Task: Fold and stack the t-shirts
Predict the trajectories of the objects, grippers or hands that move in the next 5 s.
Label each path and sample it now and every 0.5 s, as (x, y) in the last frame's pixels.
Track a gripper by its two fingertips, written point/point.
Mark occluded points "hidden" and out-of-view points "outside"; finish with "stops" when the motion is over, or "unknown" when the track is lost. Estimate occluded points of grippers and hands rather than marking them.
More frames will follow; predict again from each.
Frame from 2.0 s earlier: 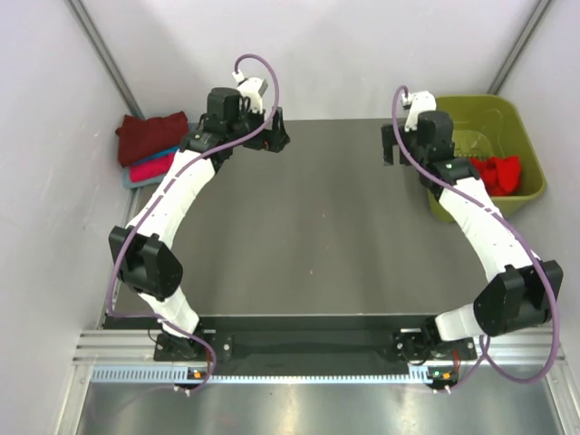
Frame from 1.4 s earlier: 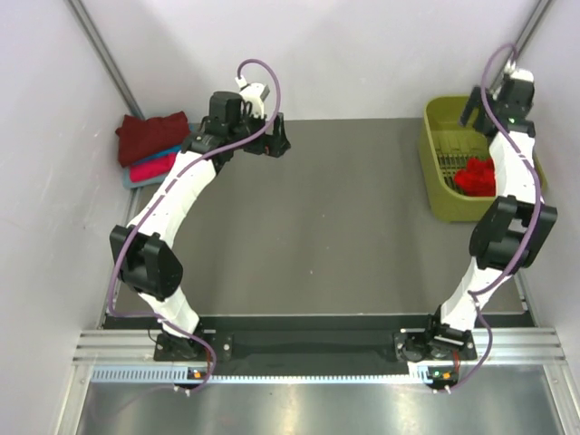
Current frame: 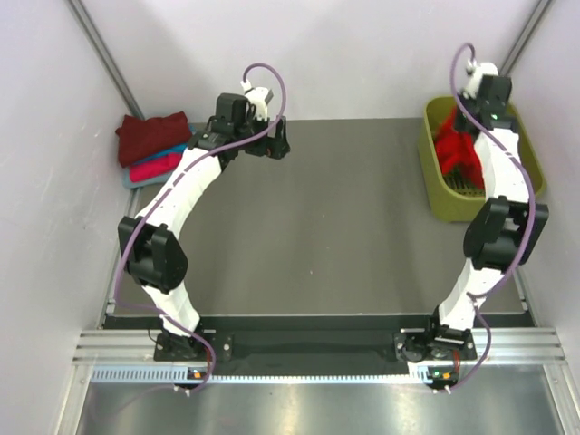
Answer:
red t-shirt: (462, 150) (360, 102) (336, 198) (336, 199) (336, 199) (336, 199) (333, 197) (294, 172) (327, 218) (333, 225) (333, 225)
robot's left gripper: (262, 143)/(289, 149) (250, 143)/(279, 149) (239, 139)/(269, 143) (233, 135)/(263, 138) (222, 131)/(253, 132) (219, 129)/(250, 128) (218, 129)/(249, 127) (207, 131)/(238, 126) (213, 133)/(241, 128) (218, 142)/(246, 138) (200, 143)/(227, 135)
robot's right gripper: (458, 122)/(459, 122) (387, 70)/(389, 69) (354, 171)/(379, 159) (315, 197)/(335, 182) (323, 177)/(323, 177) (316, 169)/(334, 154) (324, 186)/(324, 186) (301, 141)/(301, 141) (350, 195)/(368, 179) (306, 194)/(319, 177) (289, 211)/(298, 197)

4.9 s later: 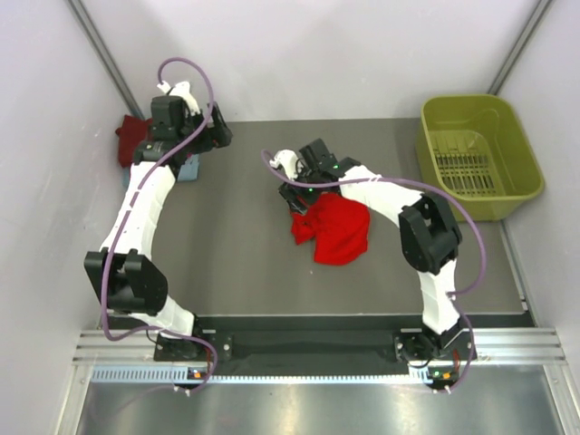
red t-shirt: (333, 225) (333, 225) (333, 225) (333, 224) (332, 220) (331, 217) (331, 217) (331, 217) (301, 186) (290, 165) (322, 197)
robot's left gripper: (204, 142)/(231, 135) (201, 144)/(228, 136) (201, 145)/(227, 136) (204, 148)/(229, 139) (207, 154)/(231, 145) (210, 155)/(233, 146) (203, 157)/(226, 147) (201, 156)/(224, 146) (203, 156)/(225, 145) (205, 157)/(227, 146) (210, 160)/(230, 150)
robot's right gripper: (292, 210)/(301, 195) (285, 224)/(291, 212) (290, 224)/(294, 217) (295, 205)/(295, 205) (296, 120)/(296, 120) (290, 174)/(305, 157) (291, 211)/(302, 199) (295, 214)/(298, 210) (289, 173)/(289, 173) (311, 98)/(311, 98) (379, 196)/(391, 192)

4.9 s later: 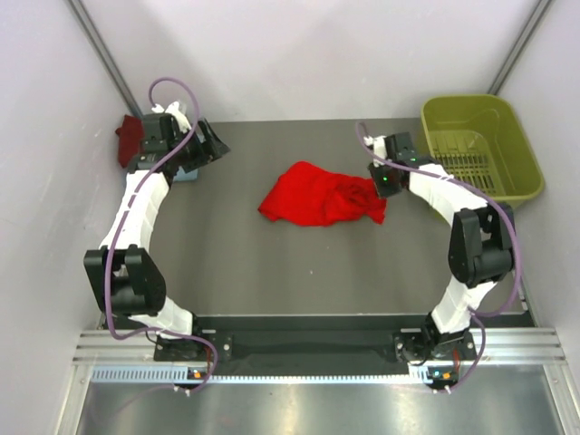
red t-shirt: (322, 197) (322, 197) (322, 197) (322, 197) (322, 197) (322, 197) (322, 197) (322, 197) (322, 197) (330, 192) (340, 186)
robot's left gripper: (209, 159)/(229, 149) (213, 163)/(233, 153) (213, 164)/(233, 154) (213, 165)/(233, 155) (213, 165)/(233, 155) (213, 165)/(233, 155) (219, 182)/(239, 173) (226, 185)/(246, 177) (226, 185)/(247, 177) (241, 198)/(261, 191) (254, 211)/(270, 207)
robot's right gripper: (377, 194)/(382, 192) (333, 198)/(344, 188) (316, 218)/(323, 207) (325, 215)/(332, 206) (328, 218)/(333, 211) (328, 213)/(328, 213) (320, 190)/(332, 175) (325, 222)/(333, 212) (328, 216)/(328, 216) (343, 158)/(343, 158) (369, 137)/(369, 137)

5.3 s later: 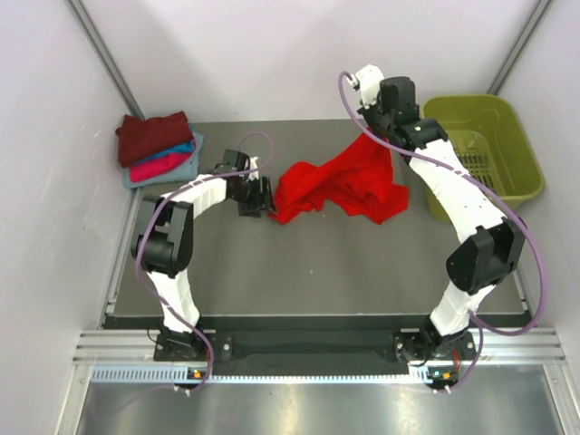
red t-shirt: (343, 183) (339, 181) (328, 176) (321, 177) (317, 197) (318, 223) (320, 223) (320, 223) (320, 222) (326, 207) (326, 191)
robot's left gripper: (261, 216)/(277, 212) (278, 210)/(278, 210) (253, 150)/(253, 150) (228, 141)/(228, 141) (225, 141)/(225, 141) (253, 179)/(261, 185) (236, 186)/(251, 195) (247, 197)/(256, 200) (248, 192)/(248, 192) (233, 146)/(233, 146) (216, 128)/(216, 128)
robot's right gripper: (379, 119)/(379, 119) (380, 117)/(380, 117) (411, 117)/(411, 117) (447, 139)/(447, 139) (451, 134)/(451, 134) (410, 157)/(410, 157) (409, 141)/(409, 141) (406, 142)/(406, 142) (406, 144)/(406, 144) (432, 130)/(432, 130) (488, 114)/(488, 114)

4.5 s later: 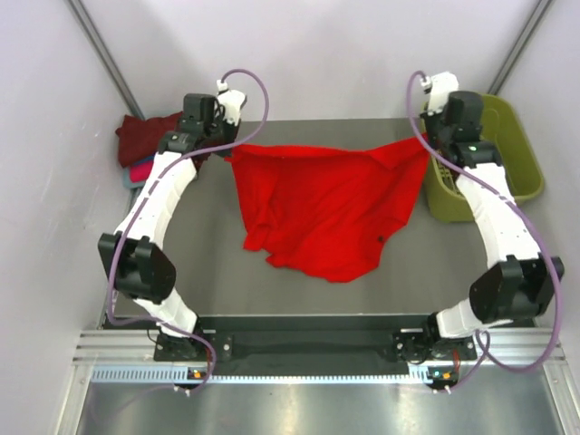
red t-shirt: (326, 205) (326, 190) (337, 191) (342, 226) (323, 254) (320, 241) (316, 229) (314, 223) stops
robot's left gripper: (233, 145)/(233, 145) (213, 126)/(213, 126) (170, 108)/(170, 108) (196, 128)/(196, 128) (230, 177)/(230, 177) (234, 150)/(234, 150) (228, 145)/(232, 147) (226, 130)/(236, 135) (226, 146)/(239, 149) (229, 155)/(235, 156) (232, 153)/(232, 153)
robot's right gripper: (437, 128)/(437, 128) (490, 115)/(490, 115) (556, 151)/(556, 151) (533, 129)/(533, 129) (434, 156)/(434, 156) (408, 129)/(408, 129) (394, 132)/(394, 132) (393, 130)/(393, 130) (390, 130)/(390, 130) (385, 130)/(385, 130) (386, 134)/(386, 134)

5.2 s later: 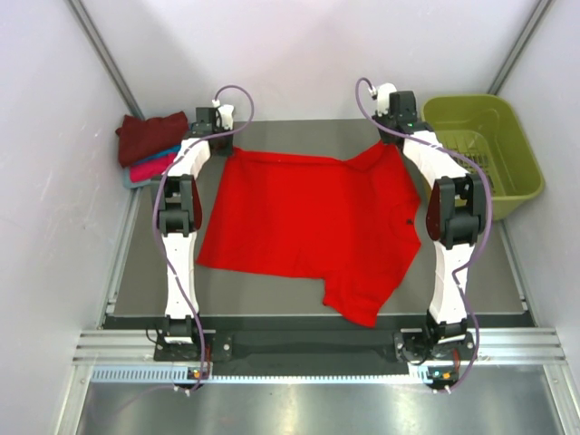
red t-shirt: (314, 223) (314, 223) (314, 223) (314, 223) (314, 222) (313, 217) (313, 210) (313, 209) (313, 216) (314, 222) (314, 226)
robot's left gripper: (232, 152)/(233, 152) (229, 141)/(231, 141) (227, 140)/(235, 141) (231, 149)/(236, 150) (233, 147)/(233, 147) (229, 134)/(229, 134) (225, 134)/(225, 134) (220, 137)/(220, 137) (218, 141)/(218, 141) (216, 161)/(216, 161) (217, 172)/(217, 172)
robot's right gripper: (386, 134)/(386, 134) (385, 135)/(385, 135) (382, 136)/(382, 136) (383, 136)/(383, 136) (386, 138)/(386, 138) (393, 114)/(393, 114) (388, 113)/(388, 113) (392, 125)/(392, 125) (394, 134)/(394, 134) (397, 159)/(397, 159) (399, 180)/(399, 180)

